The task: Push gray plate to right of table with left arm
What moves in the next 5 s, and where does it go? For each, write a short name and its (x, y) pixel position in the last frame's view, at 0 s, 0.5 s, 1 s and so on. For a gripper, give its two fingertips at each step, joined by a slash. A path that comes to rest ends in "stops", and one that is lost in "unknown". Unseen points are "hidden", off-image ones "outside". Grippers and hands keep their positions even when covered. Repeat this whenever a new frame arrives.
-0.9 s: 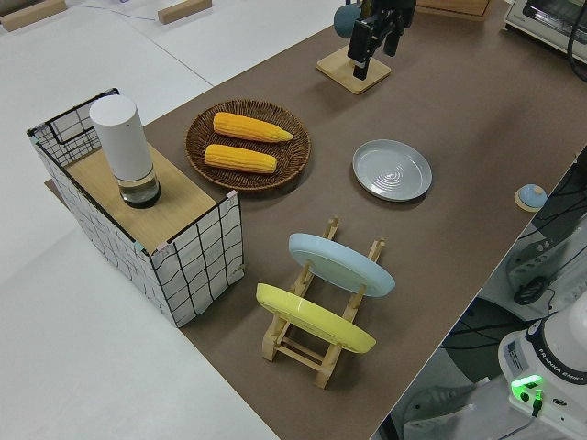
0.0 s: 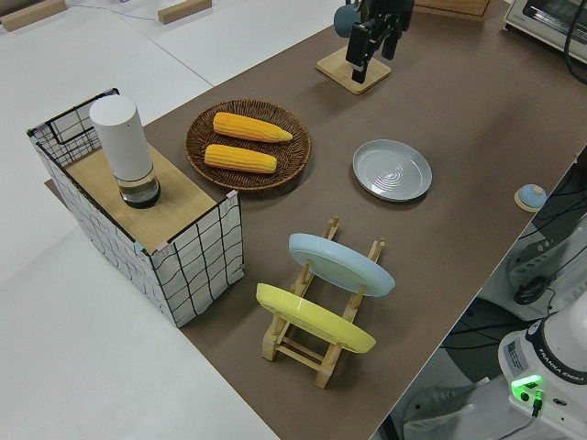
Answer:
gray plate: (393, 170) (393, 170) (393, 170) (393, 170) (393, 170) (393, 170) (393, 170) (393, 170) (393, 170) (393, 169) (404, 154)
black robot gripper: (358, 81)/(387, 58) (356, 117)/(383, 93) (355, 153)/(380, 129) (354, 188)/(376, 163) (365, 202)/(383, 177) (375, 212)/(388, 189) (377, 206)/(385, 191) (379, 201)/(383, 193) (380, 198)/(383, 193) (381, 197)/(383, 193) (395, 182)/(397, 178)

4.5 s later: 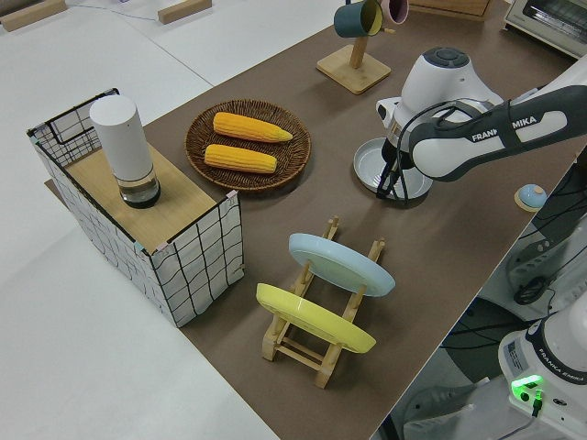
gray plate: (393, 169) (404, 153) (415, 138) (429, 123) (447, 111) (462, 102) stops
black robot gripper: (381, 197)/(383, 192) (396, 181)/(399, 177) (412, 165)/(414, 161) (429, 151)/(431, 146) (451, 138)/(452, 133) (468, 128)/(468, 122) (469, 132)/(466, 119) (466, 123)/(463, 106) (461, 107)/(459, 87) (447, 92)/(447, 71) (400, 85)/(405, 64)

